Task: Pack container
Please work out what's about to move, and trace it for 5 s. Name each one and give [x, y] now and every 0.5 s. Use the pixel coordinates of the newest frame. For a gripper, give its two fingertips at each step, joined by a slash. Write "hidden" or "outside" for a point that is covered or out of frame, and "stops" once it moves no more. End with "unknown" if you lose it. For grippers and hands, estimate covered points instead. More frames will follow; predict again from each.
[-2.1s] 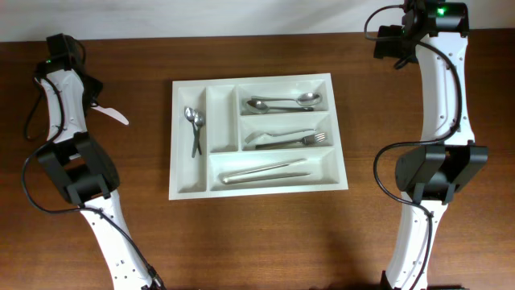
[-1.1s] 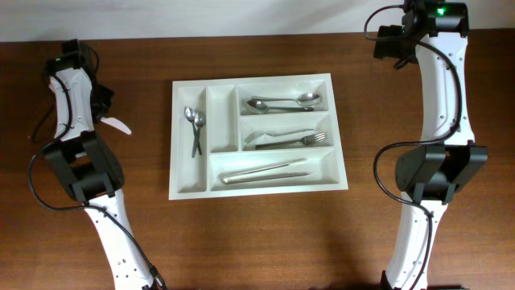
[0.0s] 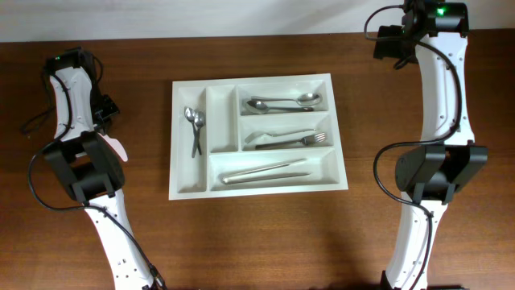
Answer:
pale pink plastic knife: [111, 142] [108, 136] [105, 131] [105, 129] [105, 126] [106, 126] [110, 129] [110, 130] [110, 128] [118, 125] [141, 118]
robot's left gripper: [106, 134]/[106, 134] [102, 132]/[111, 127] [97, 120]/[109, 111] [82, 111]/[93, 101] [83, 111]/[94, 101] [89, 113]/[93, 109] [92, 119]/[96, 116] [97, 122]/[101, 118] [93, 115]/[97, 112] [104, 110]/[108, 107] [134, 98]/[138, 96]

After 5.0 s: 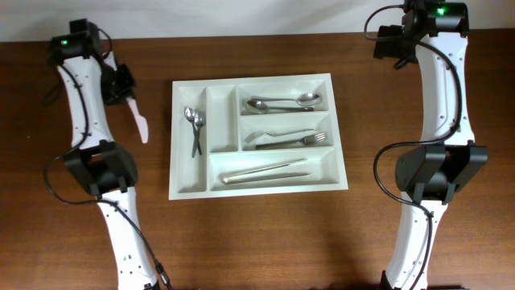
pale pink plastic knife: [138, 119] [175, 111] [213, 120] [223, 125] [232, 130] stops
robot's left gripper: [131, 99]/[136, 97] [177, 82]/[182, 81] [219, 90]/[219, 90] [213, 90]/[213, 90] [205, 93]/[226, 91] [198, 94]/[234, 91] [203, 95]/[237, 91] [203, 115]/[235, 112] [203, 115]/[231, 113] [203, 97]/[232, 95] [192, 61]/[232, 56]

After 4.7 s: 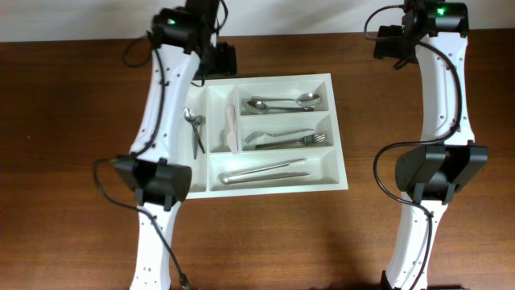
robot's left gripper: [199, 72]/[230, 69] [192, 61]/[232, 56] [192, 61]/[232, 56] [192, 61]/[232, 56] [190, 62]/[230, 57] [110, 2]/outside [99, 108]/[148, 97] [119, 176]/[162, 167] [129, 192]/[170, 185] [134, 195]/[175, 189] [134, 195]/[175, 189]

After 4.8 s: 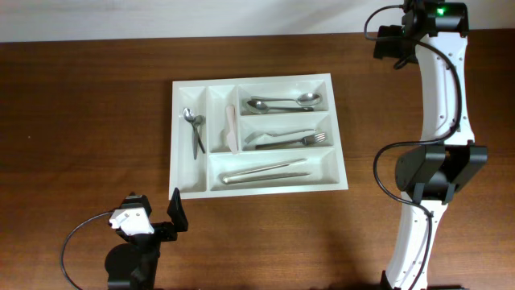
robot's right gripper: [385, 51]/[426, 56] [385, 51]/[426, 56] [384, 49]/[425, 55] outside/[460, 2] [412, 107]/[461, 122] [385, 170]/[426, 182] [382, 183]/[423, 194] [378, 187]/[416, 200] stops

